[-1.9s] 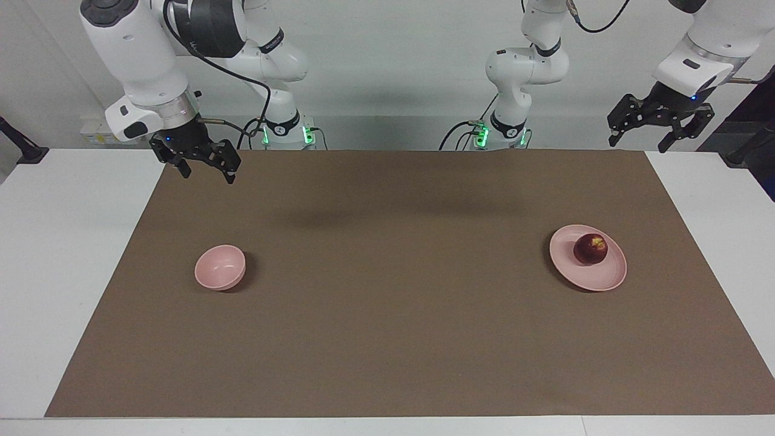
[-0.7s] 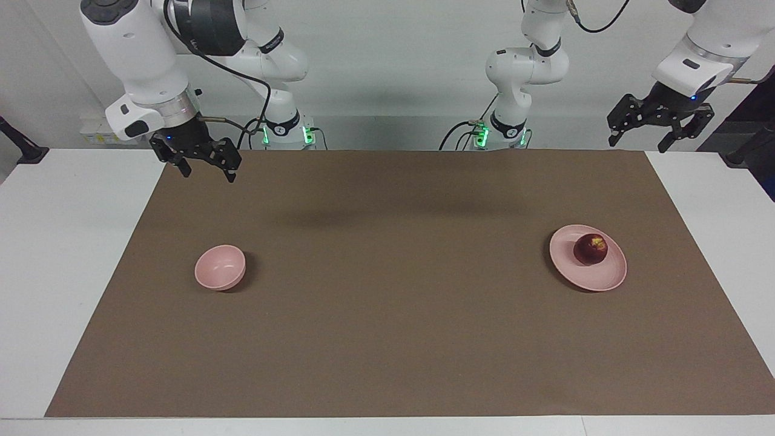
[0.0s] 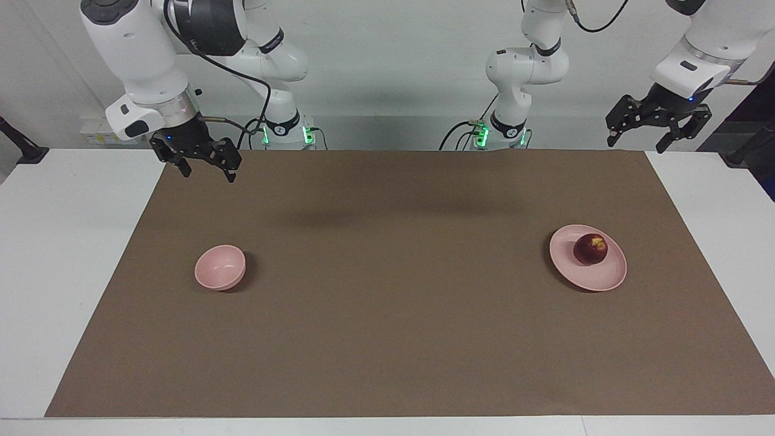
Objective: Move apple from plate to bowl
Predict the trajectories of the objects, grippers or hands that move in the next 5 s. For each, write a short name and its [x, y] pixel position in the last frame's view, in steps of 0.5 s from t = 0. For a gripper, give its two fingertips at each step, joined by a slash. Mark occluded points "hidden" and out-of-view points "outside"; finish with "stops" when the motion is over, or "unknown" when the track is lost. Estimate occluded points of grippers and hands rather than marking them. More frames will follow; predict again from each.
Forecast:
red apple: [591, 249] [591, 249] [591, 249] [591, 249] [591, 249] [593, 249] [595, 249] [595, 251] [552, 230] [509, 215] [470, 202]
robot's left gripper: [612, 144]/[658, 149] [604, 172]/[648, 177] [590, 202]/[629, 208] [582, 231]/[619, 236] [577, 245]/[612, 249] [580, 249]/[607, 252] [581, 251]/[607, 254] [564, 240]/[592, 245] [519, 221]/[542, 230] [485, 207]/[502, 219] [463, 193]/[476, 208]
robot's right gripper: [189, 174]/[231, 178] [189, 174]/[231, 178] [189, 174]/[231, 178] [189, 174]/[231, 178] [190, 173]/[231, 178] [190, 173]/[231, 178] [193, 173]/[234, 178] [223, 172]/[256, 181] [287, 177]/[309, 193] [340, 193]/[352, 214] [383, 202]/[385, 229]

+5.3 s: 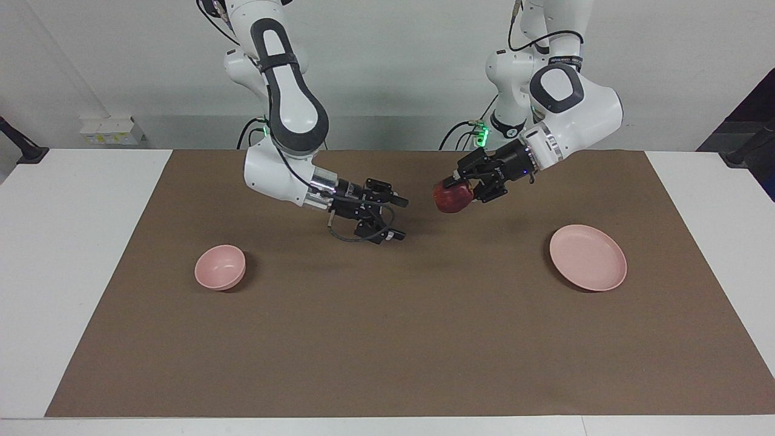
red apple: [452, 195] [445, 197] [442, 197] [434, 192] [434, 192] [430, 195] [411, 209] [358, 238] [285, 263] [231, 271] [214, 266]
robot's left gripper: [445, 187]/[457, 203] [440, 189]/[453, 205] [430, 185]/[443, 201] [426, 185]/[439, 200] [426, 186]/[440, 201] [426, 184]/[440, 201] [429, 185]/[449, 204] [462, 203]/[491, 217] [537, 217]/[572, 224] [590, 184]/[634, 190] [600, 147]/[647, 153]
robot's right gripper: [407, 205]/[404, 235] [425, 194]/[425, 223] [428, 192]/[429, 221] [432, 188]/[434, 216] [436, 185]/[438, 208] [434, 187]/[436, 209] [402, 210]/[406, 230] [344, 241]/[353, 260] [281, 257]/[298, 275] [220, 268]/[242, 286] [201, 260]/[222, 276]

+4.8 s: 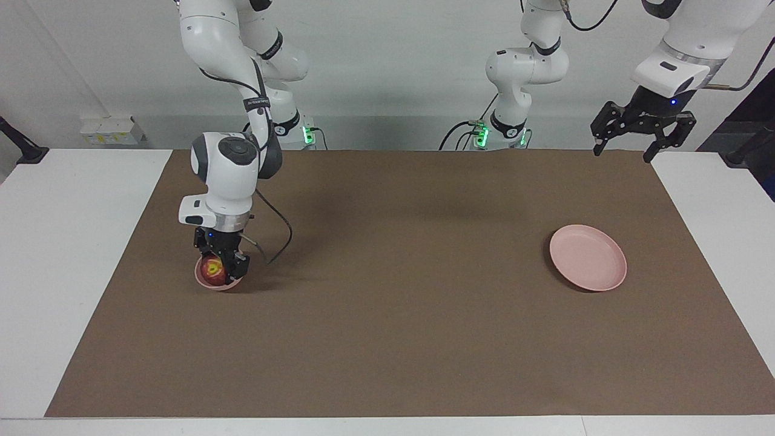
robot's right gripper: [206, 265]/[228, 283] [202, 257]/[223, 273] [204, 256]/[230, 274] [202, 259]/[229, 276] [193, 256]/[225, 270] [196, 233]/[232, 238] [176, 186]/[215, 191] [173, 179]/[212, 184] [172, 167]/[213, 172] [171, 160]/[212, 165] [169, 150]/[211, 154]

